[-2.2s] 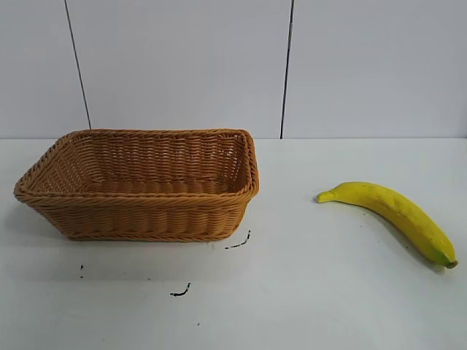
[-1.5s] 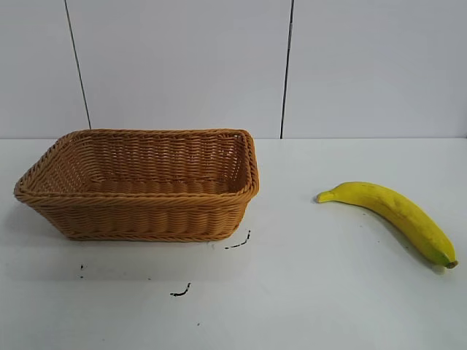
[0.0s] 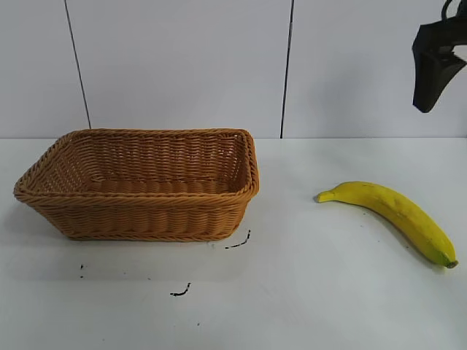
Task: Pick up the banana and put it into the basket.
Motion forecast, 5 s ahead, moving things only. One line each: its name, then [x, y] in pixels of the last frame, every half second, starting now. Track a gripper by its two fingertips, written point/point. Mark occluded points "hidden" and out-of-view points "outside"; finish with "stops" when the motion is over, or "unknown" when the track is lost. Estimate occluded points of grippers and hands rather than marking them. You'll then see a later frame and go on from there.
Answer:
yellow banana: [396, 214] [396, 214] [396, 214] [396, 214] [396, 214] [396, 214] [396, 215] [387, 153] [367, 90] [292, 60] [196, 60]
robot's right gripper: [415, 119]/[454, 112] [397, 123]/[433, 113] [392, 162]/[427, 153] [377, 204]/[409, 195] [373, 211]/[406, 203] [375, 214]/[404, 206] [385, 213]/[400, 209] [378, 135]/[394, 132] [332, 63]/[347, 60] [244, 61]/[257, 54] [148, 86]/[157, 72]

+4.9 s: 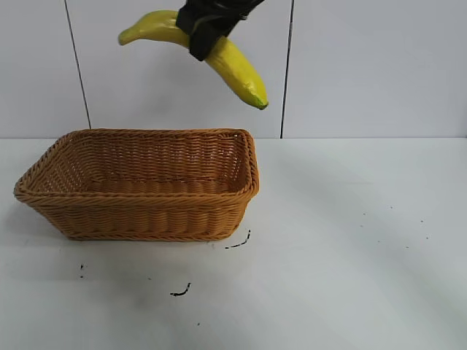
yellow banana: [202, 50] [167, 111] [143, 156] [138, 177] [136, 181] stops
robot's right gripper: [158, 74]/[167, 61] [145, 143]/[152, 129] [136, 155]/[151, 132] [126, 104]/[156, 81] [200, 68]/[234, 57] [336, 65]/[372, 61] [383, 72]/[422, 72] [439, 91]/outside outside outside outside

